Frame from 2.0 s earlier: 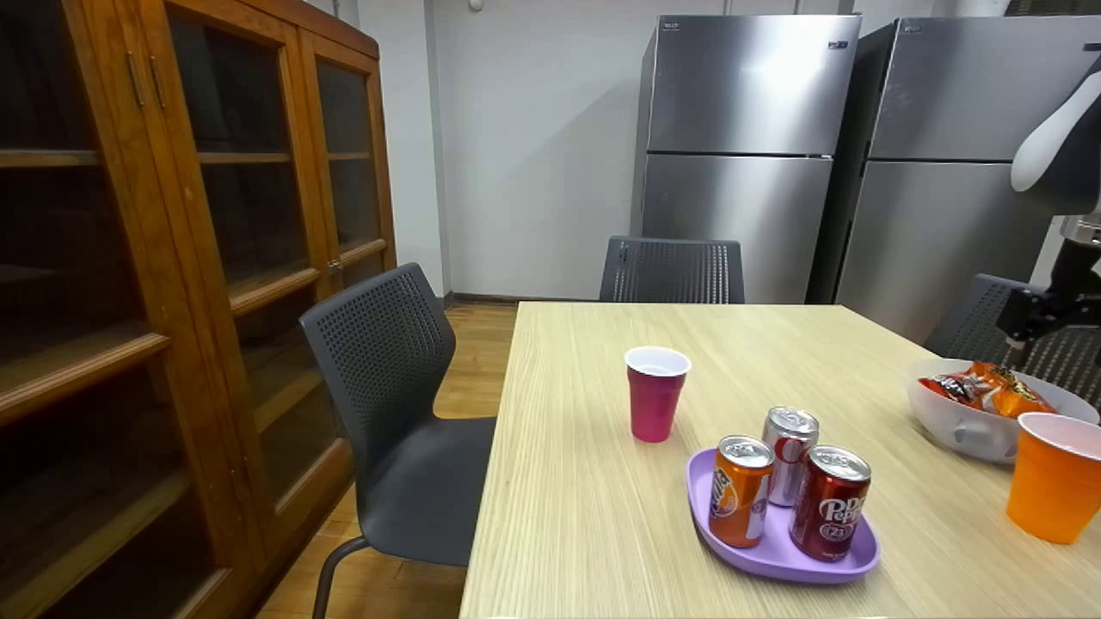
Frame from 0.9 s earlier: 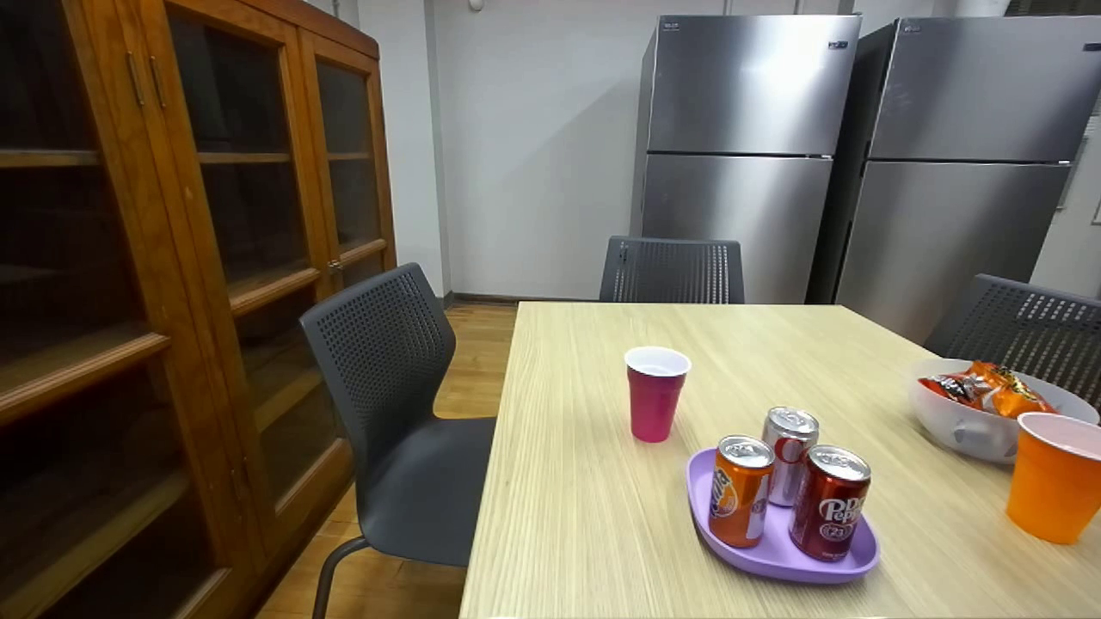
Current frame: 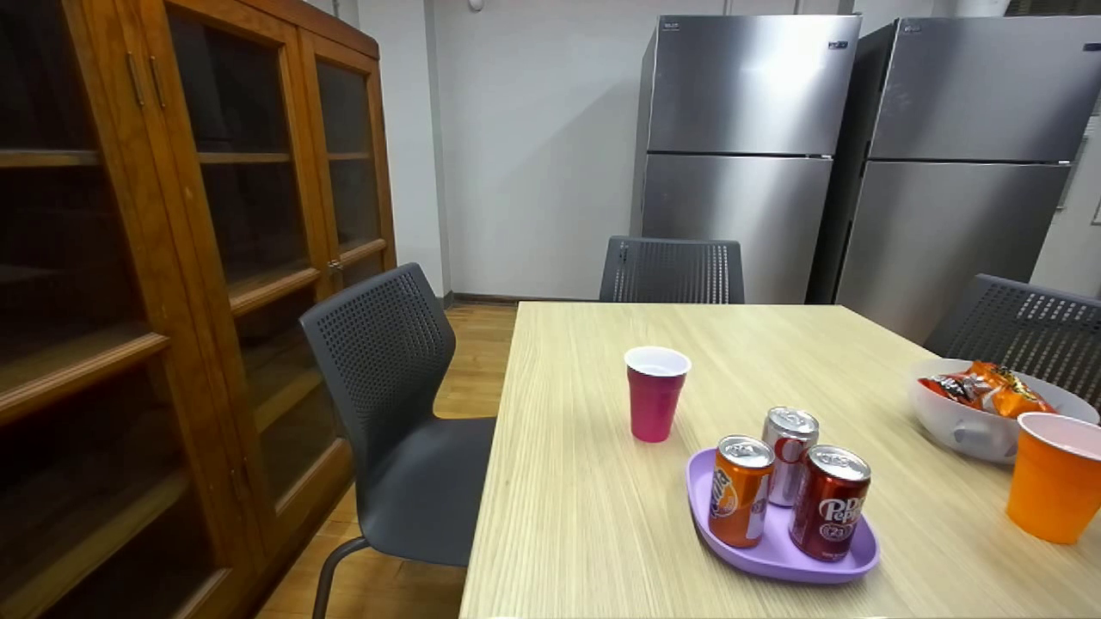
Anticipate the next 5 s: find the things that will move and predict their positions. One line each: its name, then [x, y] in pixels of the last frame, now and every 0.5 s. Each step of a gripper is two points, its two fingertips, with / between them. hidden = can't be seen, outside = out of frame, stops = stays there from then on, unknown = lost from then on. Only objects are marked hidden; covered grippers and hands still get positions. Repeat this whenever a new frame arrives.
silver snack bag: hidden hidden hidden hidden hidden hidden hidden hidden hidden [1096, 368] [1070, 365]
gripper: outside outside outside outside outside outside outside outside outside outside [1066, 349]/[1063, 350]

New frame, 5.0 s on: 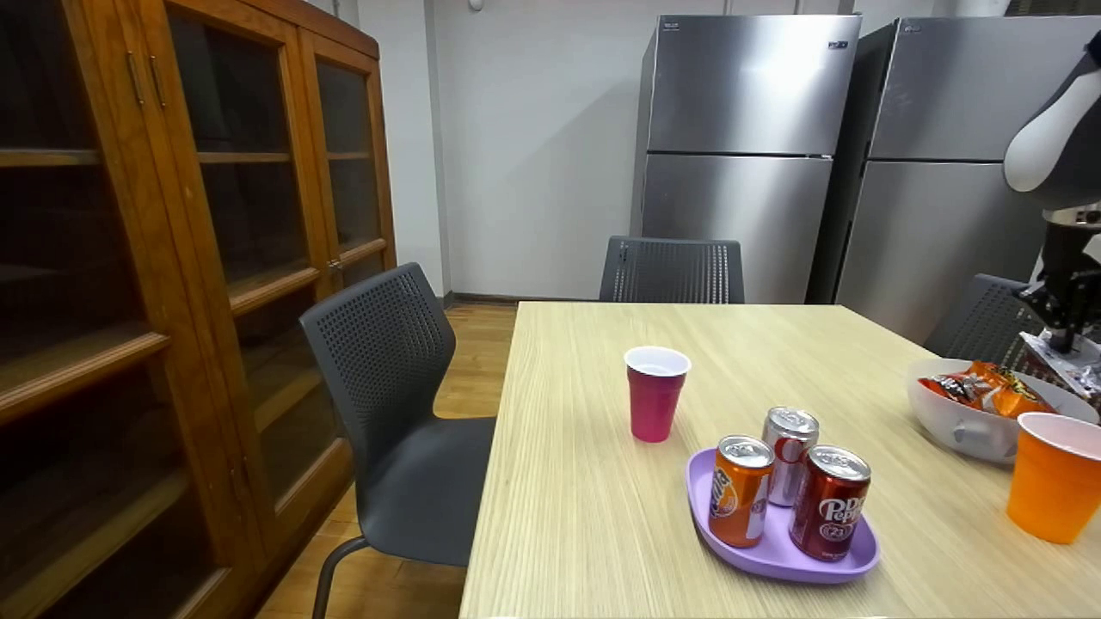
silver snack bag: [1070, 365] [1043, 358] [1030, 369] [1034, 377] [1038, 384] [1037, 385] [1030, 383] [1023, 380] stops
gripper: [1066, 349]/[1063, 350] [1021, 343]/[1019, 343] [1003, 358]/[1000, 359] [1009, 369]/[1007, 369] [1018, 375]/[1016, 375] [1030, 375]/[1010, 379] [1053, 367]/[997, 377] [1057, 359]/[992, 371] [1053, 331]/[988, 344] [1041, 305]/[977, 317] [1035, 286]/[971, 299]

